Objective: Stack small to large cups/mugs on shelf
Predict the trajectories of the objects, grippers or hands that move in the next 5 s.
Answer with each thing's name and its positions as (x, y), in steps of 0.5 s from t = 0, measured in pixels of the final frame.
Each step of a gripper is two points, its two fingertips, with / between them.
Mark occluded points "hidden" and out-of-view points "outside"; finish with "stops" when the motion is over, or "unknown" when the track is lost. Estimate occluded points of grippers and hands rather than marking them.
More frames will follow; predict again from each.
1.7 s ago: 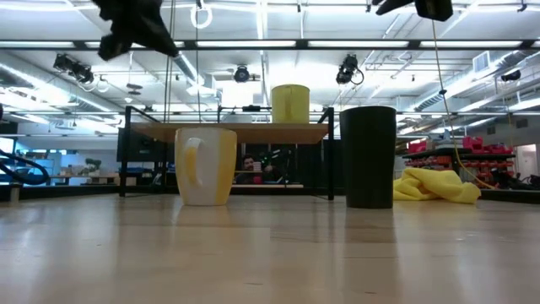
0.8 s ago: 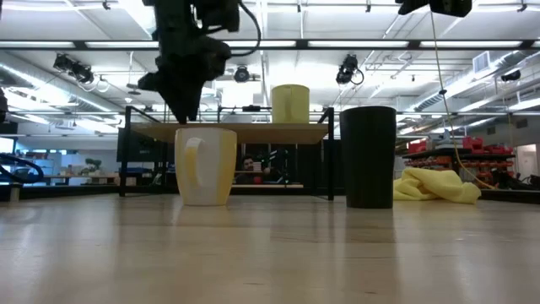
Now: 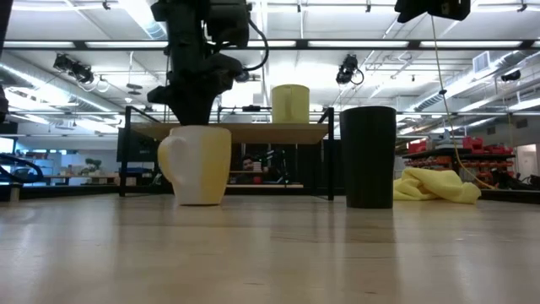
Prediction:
white and yellow mug: (197, 165) (196, 166) (195, 166) (195, 166) (195, 166) (198, 166) (204, 165) (207, 164) (216, 163) (224, 163) (233, 95)
robot's left gripper: (194, 137)/(203, 134) (194, 136)/(203, 133) (197, 120)/(205, 117) (180, 126)/(187, 124) (187, 135)/(195, 133) (183, 144)/(191, 142) (190, 140)/(193, 140) (186, 137)/(191, 136) (195, 135)/(196, 135) (202, 135)/(203, 135) (211, 79)/(212, 79)
robot's right gripper: (400, 12)/(402, 22) (397, 13)/(400, 23) (395, 14)/(398, 24) (394, 17)/(398, 26) (402, 7)/(405, 18) (403, 2)/(406, 13) stops

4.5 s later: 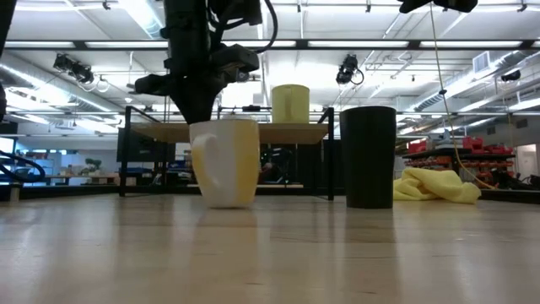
white and yellow mug: (224, 163) (233, 95) (234, 53) (232, 82) (232, 96) (231, 99) (228, 99) (230, 101) (235, 101) stops
robot's left gripper: (202, 135)/(203, 135) (211, 79)/(212, 79) (211, 42)/(212, 42) (208, 71)/(208, 71) (215, 83)/(215, 83) (214, 84)/(214, 84) (209, 85)/(210, 85) (213, 89)/(213, 89) (216, 89)/(218, 89) (220, 89)/(226, 87) (216, 82)/(224, 79)

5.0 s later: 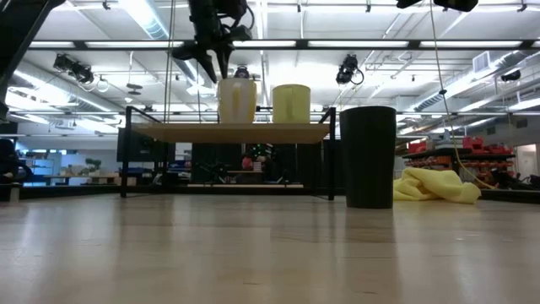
tall black cup: (368, 157) (368, 157) (368, 157) (368, 157) (368, 157) (368, 157) (368, 157) (368, 157) (366, 157) (354, 155) (335, 155)
robot's left gripper: (216, 82)/(224, 79) (200, 59)/(208, 55) (201, 16)/(208, 11) outside (118, 53)/(127, 51) (139, 73)/(144, 68) (136, 78)/(141, 74) (135, 78)/(139, 73) (133, 79)/(138, 74) stops
robot's right gripper: (400, 2)/(402, 9) (400, 2)/(402, 8) (403, 1)/(405, 8) outside/(410, 6) outside/(409, 6) (392, 42)/(396, 48) (407, 92)/(413, 96) (409, 145)/(412, 147) (382, 149)/(384, 151) (359, 162)/(360, 162) (331, 147)/(331, 148)

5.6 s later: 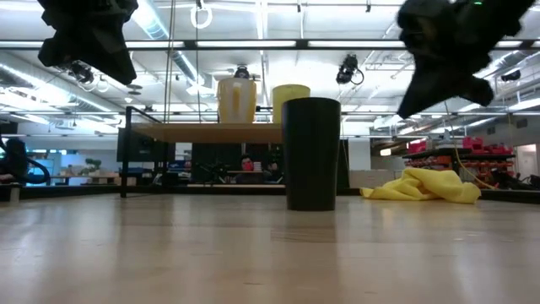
tall black cup: (311, 154) (311, 154) (311, 154) (289, 153) (234, 152) (178, 151) (166, 150) (164, 150) (160, 150) (156, 149) (156, 149)
robot's left gripper: (130, 82)/(134, 78) (130, 82)/(134, 78) (132, 81)/(135, 78) (131, 82)/(136, 77) (131, 82)/(136, 77) (127, 85)/(132, 80) (118, 88)/(123, 83) (125, 90)/(131, 84) (125, 90)/(132, 84) (130, 87)/(137, 79) (140, 95)/(147, 88)
robot's right gripper: (398, 117)/(399, 118) (395, 134)/(395, 135) (357, 151)/(357, 151) (332, 149)/(332, 149) (262, 149)/(262, 149) (212, 140)/(212, 140) (204, 133)/(205, 133) (206, 134)/(206, 134) (196, 118)/(197, 118) (235, 130)/(235, 130) (250, 86)/(252, 90)

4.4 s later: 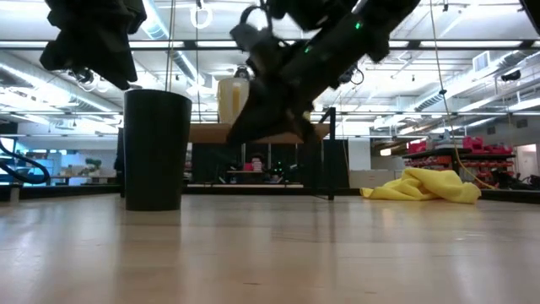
tall black cup: (156, 149) (156, 149) (156, 149) (156, 149) (156, 149) (157, 149) (159, 149) (162, 149) (162, 149) (162, 149) (167, 146)
robot's left gripper: (128, 87)/(135, 79) (145, 86)/(152, 78) (141, 111)/(150, 103) (142, 117)/(151, 110) (147, 128)/(156, 122) (145, 127)/(151, 122) (152, 109)/(157, 105) (155, 91)/(156, 90) (151, 103)/(159, 97) (152, 118)/(160, 113) (159, 116)/(161, 115)
robot's right gripper: (228, 141)/(229, 142) (249, 88)/(250, 91) (254, 93)/(257, 98) stops

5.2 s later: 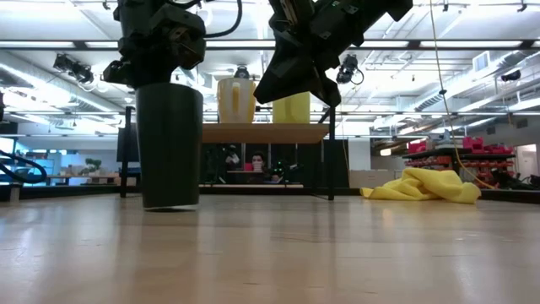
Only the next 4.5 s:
tall black cup: (170, 145) (176, 102) (186, 64) (187, 62) (184, 77) (181, 90) (182, 92) (184, 95) stops
robot's left gripper: (160, 116)/(161, 115) (172, 86)/(172, 86) (172, 42)/(172, 42) (174, 40)/(174, 40) (172, 63)/(173, 62) (170, 72)/(171, 72) (171, 74)/(172, 74) (173, 79)/(174, 79) (170, 80)/(175, 79) (169, 79)/(177, 78)
robot's right gripper: (257, 96)/(260, 100) (272, 90)/(274, 94) (297, 19)/(299, 25) (318, 28)/(319, 34) (315, 32)/(317, 37) stops

